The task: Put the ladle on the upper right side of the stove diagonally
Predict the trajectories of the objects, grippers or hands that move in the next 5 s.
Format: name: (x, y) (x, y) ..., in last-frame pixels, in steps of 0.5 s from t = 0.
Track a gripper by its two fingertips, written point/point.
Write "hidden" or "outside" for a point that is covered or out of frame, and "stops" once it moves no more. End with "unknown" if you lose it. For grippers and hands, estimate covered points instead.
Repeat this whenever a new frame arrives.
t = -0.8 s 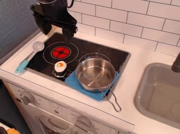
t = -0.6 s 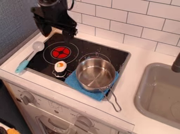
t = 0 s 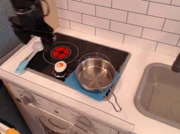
grey ladle with turquoise handle: (31, 56) (31, 56) (31, 56) (31, 56) (30, 56) (27, 56) (27, 47) (49, 29) (80, 20) (95, 27) (100, 39)
black robot gripper: (25, 44)/(47, 51) (11, 55)/(32, 60) (12, 64)/(31, 67) (13, 70)/(31, 72) (15, 70)/(28, 72) (12, 70)/(24, 71) (13, 61)/(23, 63) (33, 42)/(42, 44) (63, 31)/(69, 34) (78, 35)/(82, 40) (83, 43)/(86, 48)

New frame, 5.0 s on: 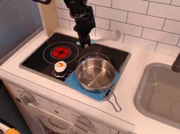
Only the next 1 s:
grey ladle with turquoise handle: (100, 39) (102, 43) (103, 48)
black robot gripper: (83, 43)/(86, 48) (87, 46)/(90, 52) (92, 49)/(94, 55)

